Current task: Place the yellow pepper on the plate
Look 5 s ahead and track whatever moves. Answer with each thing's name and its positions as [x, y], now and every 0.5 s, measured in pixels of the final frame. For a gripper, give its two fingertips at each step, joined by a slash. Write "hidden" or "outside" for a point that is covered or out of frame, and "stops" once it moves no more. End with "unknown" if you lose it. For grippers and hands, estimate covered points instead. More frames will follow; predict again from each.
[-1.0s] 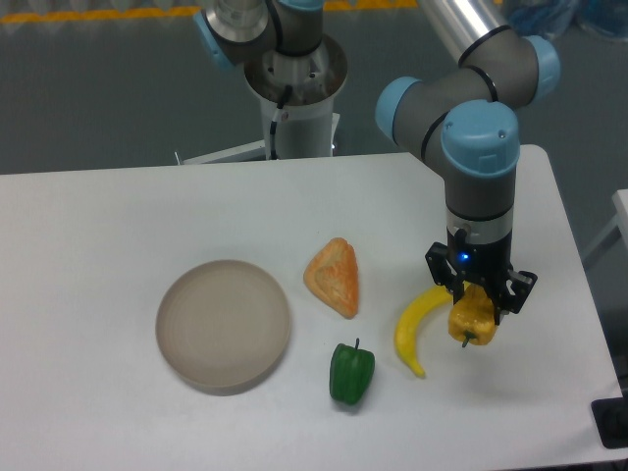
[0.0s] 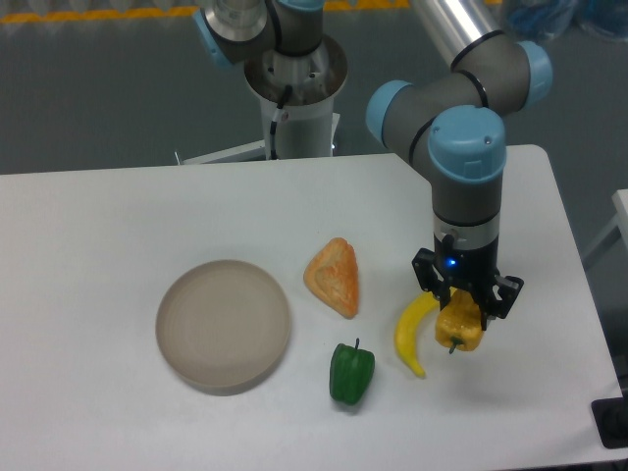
yellow pepper: [460, 321] [396, 315] [273, 310] [250, 313] [227, 315] stops
gripper: [478, 324]/[455, 315] [409, 315]/[385, 310] [288, 309]/[264, 305] [239, 298]/[218, 292] [235, 318]/[213, 312] [241, 321]/[220, 315] [241, 322]/[221, 316] [254, 322]/[205, 309] [273, 316]/[219, 304] [414, 281]/[356, 270] [469, 270]/[412, 254]

